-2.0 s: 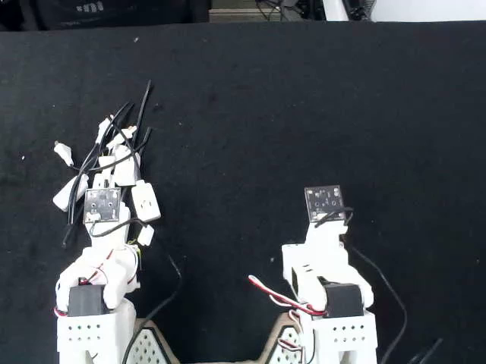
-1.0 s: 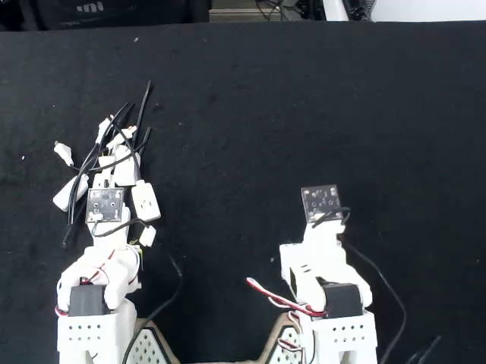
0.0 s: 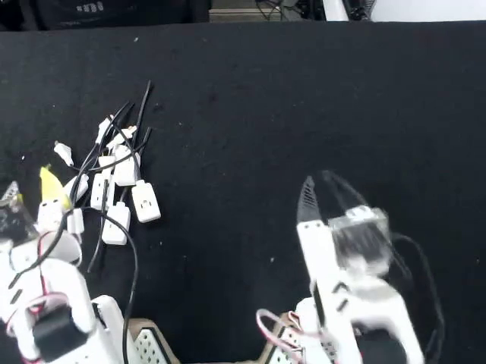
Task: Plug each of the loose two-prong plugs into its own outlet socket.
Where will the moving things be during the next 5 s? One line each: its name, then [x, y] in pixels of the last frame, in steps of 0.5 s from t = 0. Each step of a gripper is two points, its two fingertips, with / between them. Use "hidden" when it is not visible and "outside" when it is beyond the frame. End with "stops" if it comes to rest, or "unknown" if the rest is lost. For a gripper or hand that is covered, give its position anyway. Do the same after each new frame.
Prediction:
white outlet socket with black cord: [145, 201] [145, 201] [145, 201] [151, 199] [206, 179] [243, 198] [251, 199] [266, 201] [264, 202] [259, 203] [254, 204]
left gripper: [45, 167]/[15, 182] [99, 179]/[61, 176] [156, 194]/[125, 205] [162, 186]/[135, 199] [214, 162]/[185, 169] [202, 161]/[168, 165] [192, 181]/[165, 183] [256, 189]/[232, 185] [242, 184]/[211, 184] [201, 198]/[169, 197] [160, 212]/[128, 210]
right gripper: [309, 177]/[334, 182] [263, 158]/[296, 155] [251, 182]/[273, 174] [251, 184]/[275, 176] [303, 171]/[333, 171] [317, 165]/[350, 170] [323, 165]/[355, 172] [341, 165]/[371, 176] [339, 165]/[370, 175] [334, 165]/[365, 174] [329, 165]/[360, 173]

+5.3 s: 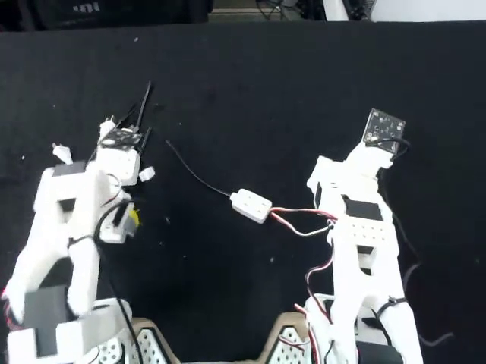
white outlet socket with black cord: [114, 224] hidden hidden hidden [86, 189] stops
white two-prong plug with black cord: [63, 155] hidden hidden hidden hidden hidden [57, 143] [57, 143] [57, 143] hidden hidden
left gripper: [135, 221]/[102, 218] [99, 192]/[73, 191] [93, 185]/[66, 184] [94, 183]/[65, 182] [105, 181]/[75, 180] [156, 175]/[127, 177] [207, 170]/[178, 174] [187, 174]/[158, 180] [181, 190]/[152, 193] [159, 170]/[131, 172] [137, 151]/[110, 151]
right gripper: [326, 165]/[358, 172] [326, 165]/[358, 172] [326, 165]/[358, 172] [326, 165]/[358, 172] [323, 165]/[355, 172] [312, 170]/[344, 174] [301, 174]/[333, 176] [251, 190]/[278, 180] [240, 195]/[263, 184] [241, 196]/[265, 185] [243, 196]/[267, 186]

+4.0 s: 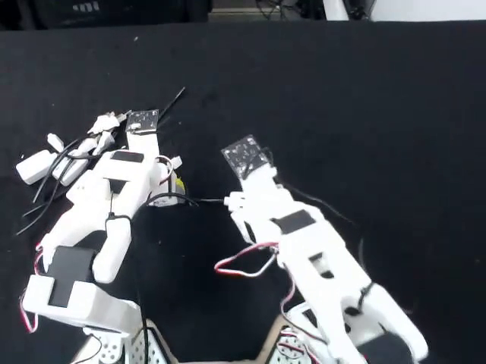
white two-prong plug with black cord: [105, 124] [105, 124] [105, 124] [105, 124] hidden [96, 108] [92, 101] [106, 138] [113, 182] [93, 202] [134, 202]
white two-prong plug with black cord: [104, 142] [104, 142] [104, 142] [104, 142] [104, 142] hidden [99, 160] hidden hidden [107, 156] hidden
left gripper: [181, 190]/[152, 193] [159, 170]/[131, 172] [137, 151]/[110, 151] [115, 131]/[90, 130] [113, 128]/[90, 123] [104, 121]/[89, 115] [97, 110]/[84, 106] [106, 143]/[91, 141] [120, 168]/[103, 171] [101, 186]/[82, 187] [159, 172]/[125, 180]

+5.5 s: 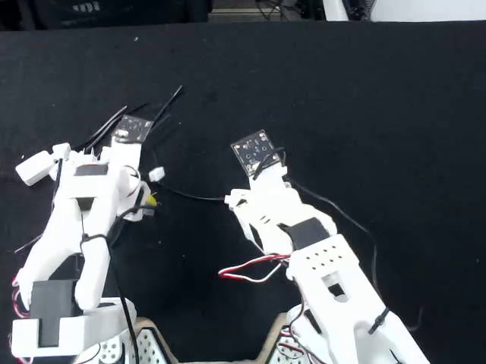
white two-prong plug with black cord: hidden hidden hidden hidden [283, 209] hidden hidden hidden [289, 215] hidden [289, 190]
left gripper: [153, 204]/[125, 202] [162, 198]/[147, 197] [197, 200]/[185, 197] [239, 204]/[227, 198] [232, 206]/[221, 198] [197, 201]/[190, 195] stops
right gripper: [245, 197]/[269, 187] [245, 197]/[269, 187] [268, 202]/[294, 195] [298, 209]/[326, 206] [303, 209]/[332, 208] [283, 210]/[309, 208] [277, 212]/[300, 208] [275, 212]/[293, 207] [283, 210]/[296, 208] [310, 180]/[320, 172] [299, 188]/[307, 177]

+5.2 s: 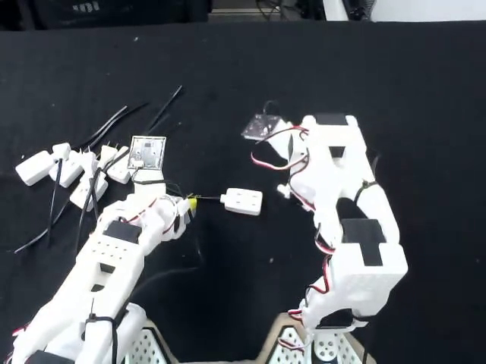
white two-prong plug with black cord: [289, 190] [291, 190] [290, 190] [248, 220] hidden hidden hidden hidden hidden hidden [200, 220]
left gripper: [196, 199]/[190, 195] [196, 199]/[190, 195] [196, 199]/[190, 195] [175, 193]/[149, 189] [169, 184]/[134, 183] [169, 186]/[134, 183] [170, 185]/[135, 185] [171, 183]/[136, 186] [185, 195]/[152, 186] [188, 194]/[155, 186] [187, 187]/[152, 185]
right gripper: [290, 196]/[298, 184] [291, 196]/[298, 185] [289, 197]/[297, 185] [219, 221]/[229, 211] [185, 224]/[193, 213] [183, 227]/[191, 216] [183, 225]/[191, 214] [191, 226]/[200, 214] [190, 233]/[198, 221] [191, 229]/[199, 217] [193, 227]/[202, 214]

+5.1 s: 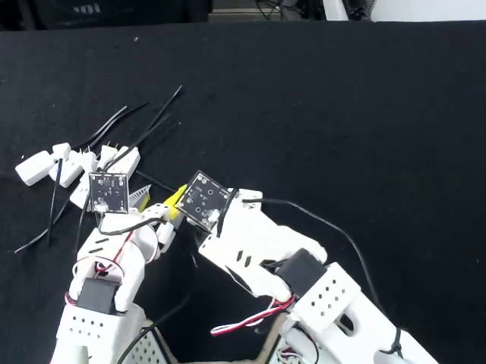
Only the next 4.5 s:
white two-prong plug with black cord: [200, 220] [193, 213] [194, 213] [230, 205] hidden hidden hidden hidden hidden hidden
left gripper: [187, 185]/[151, 185] [182, 179]/[146, 180] [184, 181]/[147, 183] [171, 178]/[135, 184] [171, 188]/[136, 193] [178, 180]/[146, 182] [187, 188]/[157, 193] [181, 193]/[152, 198] [170, 199]/[139, 204] [170, 200]/[140, 207]
right gripper: [193, 227]/[203, 214] [185, 220]/[195, 207] [186, 220]/[197, 207] [222, 212]/[232, 199] [238, 204]/[250, 194] [243, 203]/[256, 194] [256, 193]/[270, 186] [265, 185]/[278, 179] [258, 180]/[272, 174] [247, 182]/[261, 176]

